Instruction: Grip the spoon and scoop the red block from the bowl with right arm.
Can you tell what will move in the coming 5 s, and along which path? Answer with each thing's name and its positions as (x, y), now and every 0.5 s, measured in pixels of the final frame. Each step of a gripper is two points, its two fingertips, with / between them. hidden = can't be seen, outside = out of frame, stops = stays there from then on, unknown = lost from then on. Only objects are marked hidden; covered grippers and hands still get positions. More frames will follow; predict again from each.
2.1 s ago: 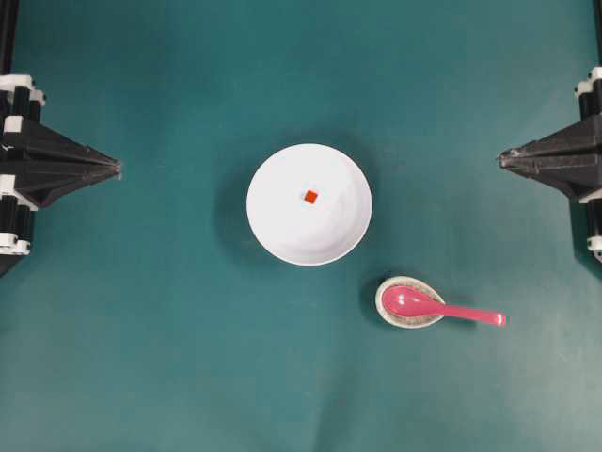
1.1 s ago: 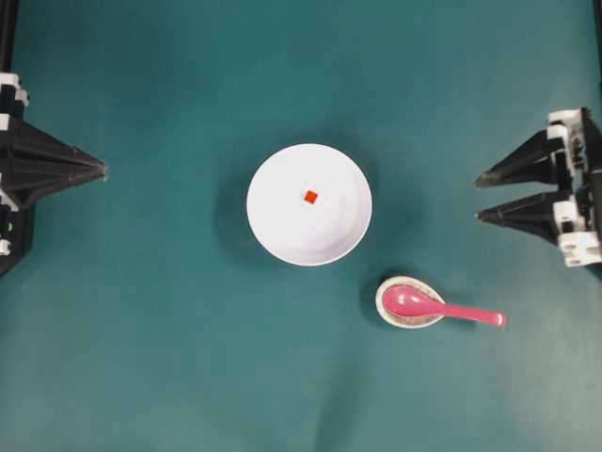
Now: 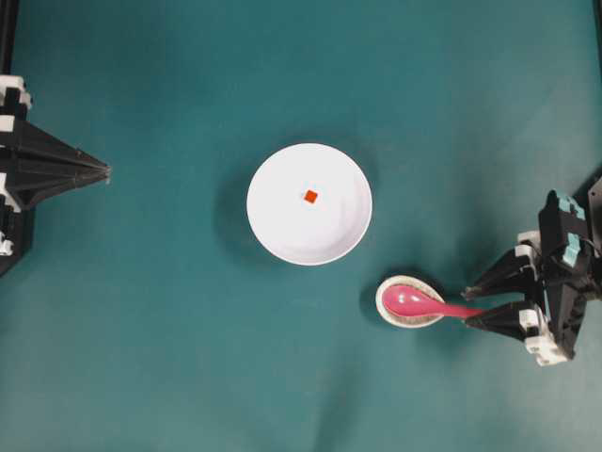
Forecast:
pink spoon: (438, 307) (438, 307) (438, 306) (438, 305) (438, 303) (426, 288) (410, 270) (394, 252) (352, 213) (310, 174) (330, 206)
robot's left gripper: (91, 168)/(90, 178) (91, 168)/(90, 178) (92, 169)/(91, 178) (94, 171)/(93, 180) (96, 172)/(95, 181) (101, 173)/(101, 183) (101, 174)/(101, 183) (100, 173)/(99, 182) (90, 170)/(89, 179) (78, 167)/(77, 177) (80, 171)/(79, 180)
robot's right gripper: (472, 333)/(470, 285) (474, 337)/(477, 290) (474, 334)/(478, 287) (478, 325)/(480, 279) (479, 322)/(479, 283) (478, 322)/(477, 289) (477, 324)/(475, 292) (440, 278)/(440, 242) (402, 219)/(400, 184) (350, 195)/(360, 177) (363, 225)/(377, 204)

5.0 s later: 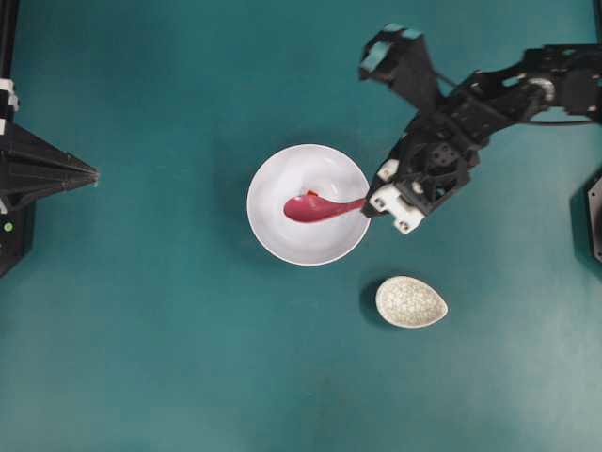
pink spoon: (331, 207) (339, 204) (346, 201) (345, 207) (338, 219) (341, 224) (346, 227) (355, 216) (352, 209) (329, 206) (303, 202)
red block: (310, 197) (310, 197) (310, 197) (305, 206) (297, 222) (302, 219) (311, 211) (313, 209) (311, 209) (287, 206) (261, 202)
robot's right gripper: (362, 225)/(376, 204) (368, 220)/(384, 193) (371, 219)/(385, 191) (344, 214)/(359, 186) (352, 242)/(365, 212) (337, 245)/(350, 215) (348, 248)/(361, 218) (368, 236)/(381, 206) (366, 227)/(380, 198) (343, 228)/(356, 200) (314, 224)/(328, 196)

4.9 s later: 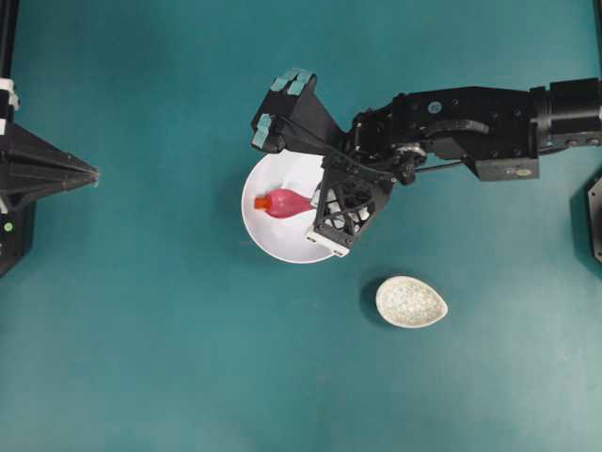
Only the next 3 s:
pink spoon: (305, 202) (296, 201) (306, 206) (329, 196) (326, 180) (326, 177) (326, 174)
red block: (262, 202) (258, 199) (269, 203) (298, 193) (293, 175) (294, 171) (294, 168)
robot's right gripper: (318, 225)/(331, 196) (310, 223)/(324, 195) (323, 230)/(335, 201) (363, 223)/(373, 195) (367, 208)/(375, 178) (372, 202)/(379, 171) (373, 202)/(381, 171)

